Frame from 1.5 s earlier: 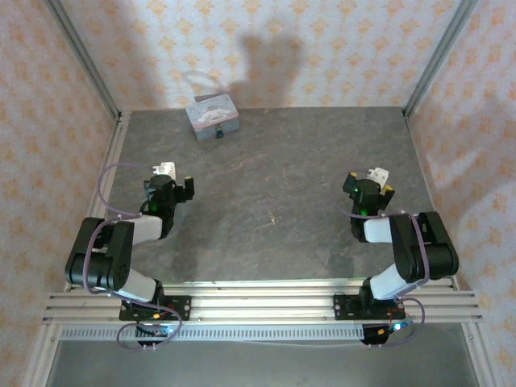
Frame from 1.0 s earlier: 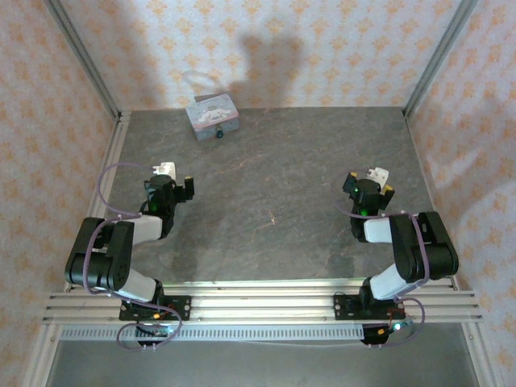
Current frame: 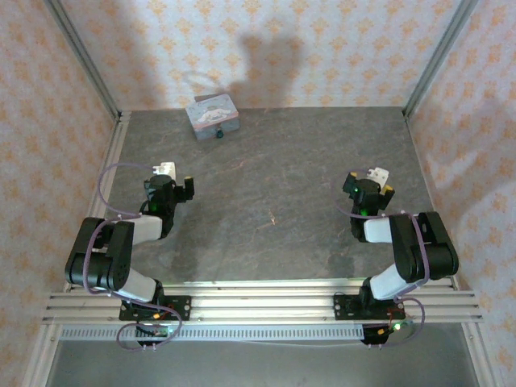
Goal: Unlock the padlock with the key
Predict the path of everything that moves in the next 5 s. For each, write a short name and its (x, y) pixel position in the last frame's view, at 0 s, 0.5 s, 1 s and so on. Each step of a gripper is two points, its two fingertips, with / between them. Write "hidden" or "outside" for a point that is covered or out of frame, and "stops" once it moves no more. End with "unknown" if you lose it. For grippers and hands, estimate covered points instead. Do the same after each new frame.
light blue tin box: (213, 117) (213, 117) (213, 117) (214, 118) (220, 139) (223, 157) (229, 159) (260, 152) (279, 156) stops
small teal padlock: (219, 134) (220, 134) (220, 134) (220, 134) (230, 155) (232, 173) (237, 176) (265, 171) (280, 176) hidden hidden
robot's left gripper: (157, 179)/(185, 178) (157, 162)/(185, 160) (174, 109)/(198, 98) (189, 126)/(202, 119) (199, 148)/(205, 145) (194, 178)/(204, 174) (201, 171)/(212, 166) (240, 157)/(251, 154) (250, 160)/(266, 158) (224, 186)/(240, 185) (217, 215)/(232, 213)
robot's right gripper: (357, 175)/(384, 186) (355, 172)/(382, 180) (330, 120)/(355, 132) (297, 138)/(322, 148) (292, 143)/(317, 153) (256, 141)/(280, 146) (238, 158)/(257, 159) (275, 157)/(291, 160) (287, 161)/(306, 166) (270, 189)/(286, 189) (270, 213)/(279, 211)

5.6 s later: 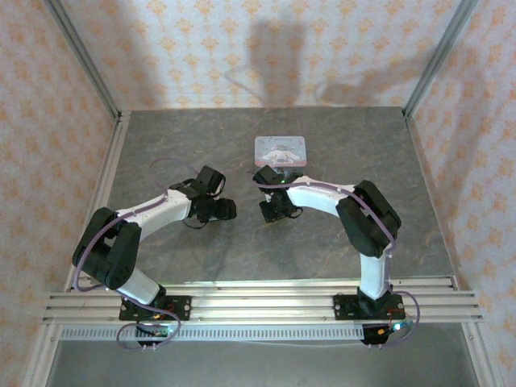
small metal keys on a ring: hidden hidden hidden hidden hidden hidden (249, 206) (244, 203) (245, 203) (246, 199) (246, 187)
robot's left gripper: (217, 216)/(232, 214) (216, 215)/(232, 214) (216, 217)/(231, 215) (220, 216)/(234, 213) (223, 212)/(235, 207) (225, 208)/(234, 200) (232, 204)/(236, 195) (241, 200)/(244, 191) (243, 196)/(244, 190) (245, 188)/(245, 188) (249, 184)/(249, 184)
robot's right gripper: (270, 217)/(278, 214) (272, 216)/(274, 216) (273, 219)/(274, 219) (269, 219)/(269, 219) (267, 215)/(267, 215) (260, 214)/(260, 214) (248, 197)/(249, 197) (245, 196)/(245, 196) (245, 197)/(245, 197) (245, 197)/(253, 195) (266, 191)/(275, 187)

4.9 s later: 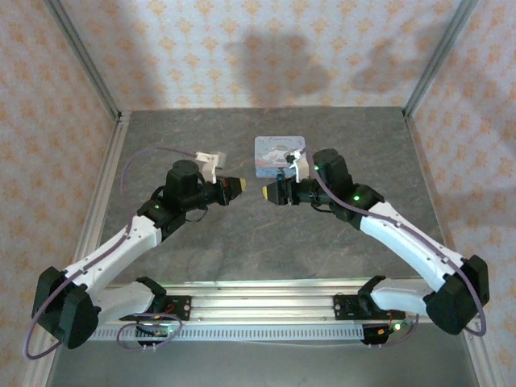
small metal keys on a ring: (244, 186) (254, 189) (253, 186) (253, 185) hidden hidden hidden (241, 194) (239, 193) stops
robot's left gripper: (244, 182)/(244, 182) (254, 187)/(254, 187) (254, 179)/(254, 179) (254, 177)/(254, 177) (254, 177)/(254, 177) (251, 178)/(255, 180) (242, 178)/(247, 179) (235, 195)/(239, 189) (230, 190)/(232, 182) (235, 189)/(236, 181) (235, 187)/(236, 181)
robot's right gripper: (264, 190)/(274, 186) (262, 194)/(269, 192) (255, 201)/(265, 194) (247, 198)/(257, 190) (246, 189)/(246, 188) (247, 190)/(247, 190) (249, 196)/(249, 195) (245, 193)/(245, 193) (241, 193)/(241, 193) stops

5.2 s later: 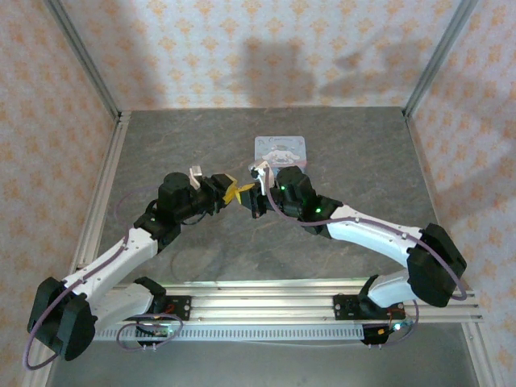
small metal keys on a ring: (235, 192) (235, 190) (235, 188) (240, 194) (246, 200) (246, 198) (246, 188) (246, 179) stops
robot's left gripper: (235, 187)/(236, 181) (235, 185)/(235, 182) (231, 183)/(231, 182) (238, 175)/(238, 175) (249, 187)/(249, 187) (251, 187)/(251, 187) (233, 168)/(239, 172) (238, 175)/(241, 176) (243, 177)/(246, 178) stops
robot's right gripper: (237, 192)/(238, 192) (237, 193)/(237, 193) (236, 197)/(241, 193) (253, 193)/(260, 186) (248, 199)/(251, 195) (248, 198)/(248, 198) (249, 191)/(249, 190) (248, 183)/(248, 183) stops

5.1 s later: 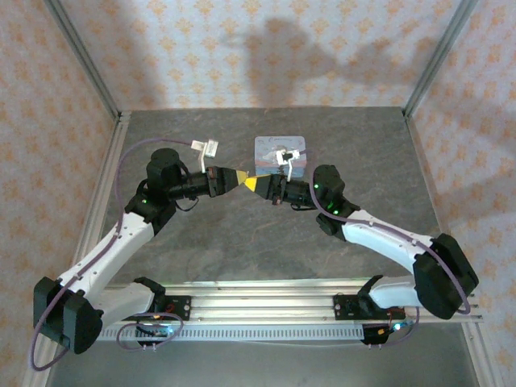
small metal keys on a ring: (246, 177) (246, 177) (245, 184) (246, 192) (247, 195) (247, 197) (246, 191) (249, 185) (251, 181) stops
robot's left gripper: (245, 175)/(246, 175) (245, 175)/(245, 175) (245, 179)/(245, 179) (247, 186)/(247, 186) (247, 190)/(247, 190) (248, 190)/(248, 190) (248, 185)/(248, 185) (243, 179)/(247, 181) (247, 177)/(250, 178) stops
robot's right gripper: (247, 181)/(247, 181) (247, 181)/(247, 181) (250, 182)/(253, 181) (253, 180)/(256, 178) (248, 187)/(250, 185) (248, 185)/(248, 185) (250, 180)/(250, 180) (255, 174)/(256, 174) stops

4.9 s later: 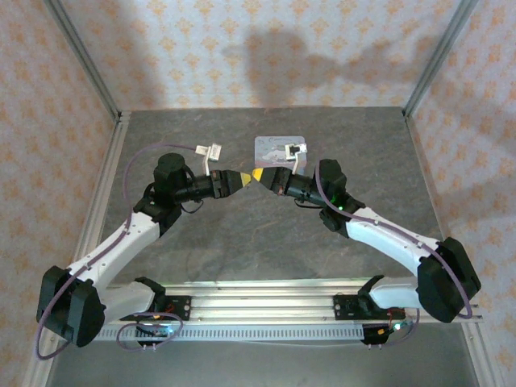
light blue tin box: (281, 156) (281, 156) (281, 156) (281, 156) (281, 156) (281, 156) (274, 164) (262, 181) stops
small teal padlock: hidden hidden hidden hidden hidden (281, 176) (272, 183) (261, 202) (260, 205) hidden hidden
robot's left gripper: (247, 178)/(250, 178) (248, 179)/(250, 179) (249, 181)/(250, 181) (247, 182)/(247, 182) (242, 177)/(242, 177) (238, 148)/(238, 148) (243, 166)/(243, 166) (225, 183)/(225, 183) (208, 190)/(208, 190) (204, 202)/(204, 202) (209, 208)/(209, 208)
robot's right gripper: (254, 172)/(255, 172) (255, 172)/(255, 172) (255, 171)/(255, 171) (255, 173)/(260, 175) (293, 135)/(310, 145) (298, 140)/(315, 149) (288, 152)/(303, 160) (277, 171)/(294, 179) (271, 203)/(290, 206) (246, 206)/(262, 207) (254, 202)/(268, 203)

